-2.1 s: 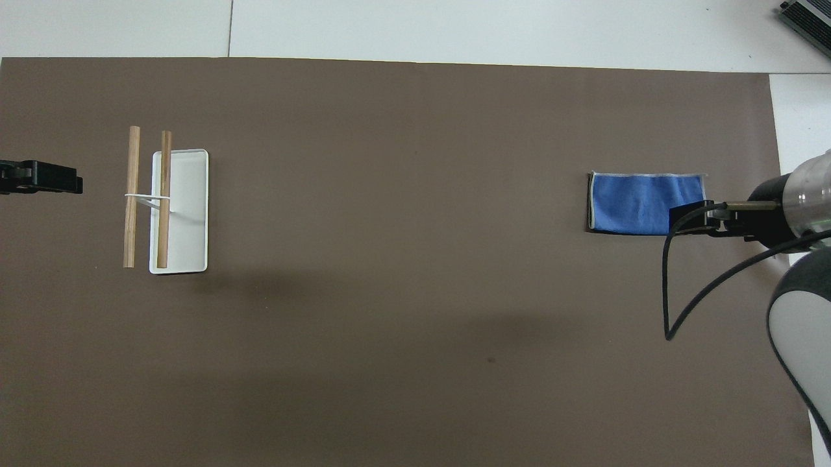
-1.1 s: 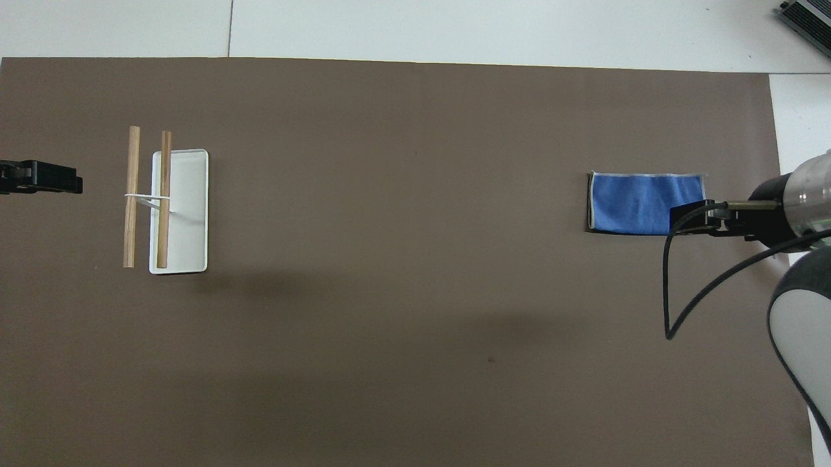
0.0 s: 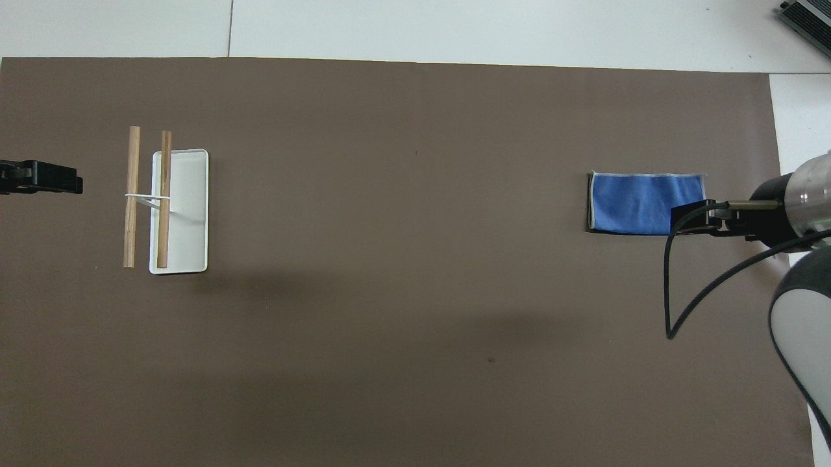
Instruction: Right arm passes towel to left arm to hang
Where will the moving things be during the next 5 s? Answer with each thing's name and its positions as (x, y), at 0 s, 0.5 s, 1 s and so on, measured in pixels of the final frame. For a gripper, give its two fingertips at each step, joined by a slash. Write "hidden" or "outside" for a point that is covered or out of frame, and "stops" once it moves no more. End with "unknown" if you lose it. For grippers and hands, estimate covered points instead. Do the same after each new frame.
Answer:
robot's right gripper: (743, 233)/(674, 228) (742, 233)/(673, 228) (742, 225)/(674, 220) (738, 208)/(678, 200) (717, 199)/(664, 193) (691, 194)/(643, 190) (672, 198)/(628, 194) (673, 201)/(631, 198) (680, 209)/(638, 206) (676, 210)/(633, 208) (672, 212)/(630, 210)

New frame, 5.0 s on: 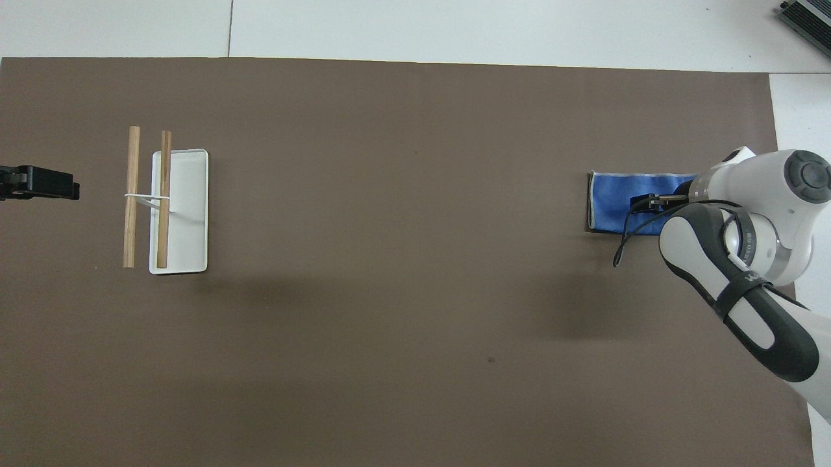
blue towel: (648, 204) (648, 202) (644, 195) (615, 179) (534, 172) (459, 173) (412, 184) (391, 189) (384, 194) stops
robot's left gripper: (71, 190)/(1, 192) (71, 190)/(1, 192) (71, 190)/(1, 192) (71, 190)/(1, 192) (71, 190)/(1, 192) (71, 190)/(1, 192) (71, 190)/(1, 192) (76, 195)/(7, 196) (97, 176)/(43, 200) (176, 121)/(161, 176) (314, 132)/(311, 189)
robot's right gripper: (672, 212)/(630, 210) (661, 210)/(639, 209) (654, 203)/(650, 203) (635, 185)/(631, 185) (553, 180)/(549, 181) (475, 185)/(472, 185) (431, 196)/(428, 196) (404, 197)/(401, 196) (395, 201)/(391, 199) stops

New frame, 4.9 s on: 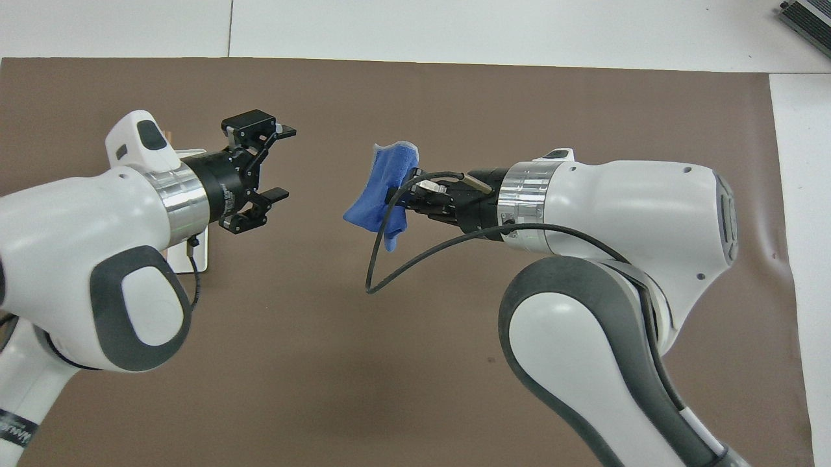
blue towel: (383, 192) (383, 192) (384, 192) (386, 192) (386, 191) (388, 190) (391, 192) (389, 200) (311, 192) (231, 163) (166, 157)
robot's left gripper: (290, 130)/(283, 187) (333, 136)/(335, 193) (347, 148)/(351, 206) (350, 167)/(345, 223) (349, 157)/(351, 218) (357, 161)/(359, 221) (361, 173)/(361, 195) (357, 182)/(357, 183) (291, 152)/(291, 153) (182, 125)/(182, 126) (123, 124)/(123, 125)
robot's right gripper: (394, 199)/(391, 197) (394, 199)/(391, 197) (394, 199)/(391, 197) (394, 199)/(391, 197) (395, 198)/(391, 196) (396, 196)/(393, 194) (397, 196)/(394, 194) (398, 196)/(393, 193) (425, 212)/(394, 199) (524, 207)/(472, 195) (573, 200)/(517, 193)

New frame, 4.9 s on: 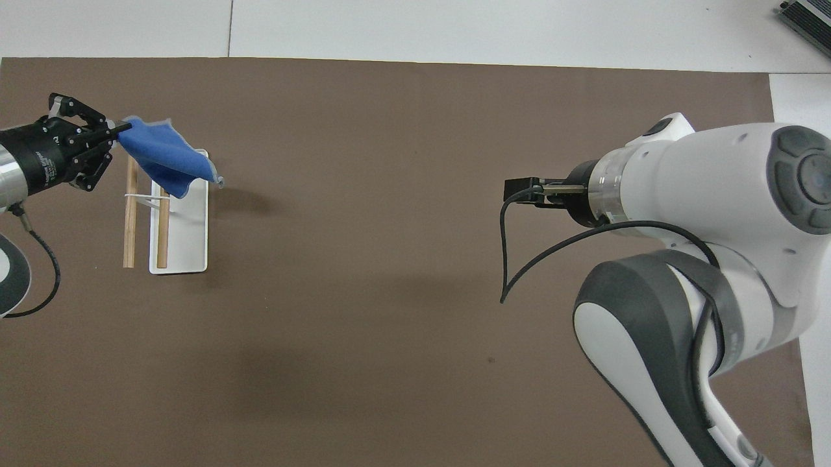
blue towel: (168, 157) (158, 156) (135, 154) (124, 155) (142, 160) (151, 156) (162, 153) stops
robot's left gripper: (123, 124)/(124, 125) (107, 124)/(107, 125) (42, 130)/(43, 131) (25, 138)/(26, 140) (58, 164)/(59, 165) (80, 170)/(81, 172) (84, 173)/(90, 192) (88, 183)/(85, 215) outside (32, 167)/outside (117, 171)/(71, 182)
robot's right gripper: (566, 201)/(510, 195) (617, 193)/(557, 187) (698, 199)/(633, 188) (713, 205)/(647, 193) (724, 216)/(658, 204) (733, 215)/(667, 204) (737, 220)/(671, 211) stops

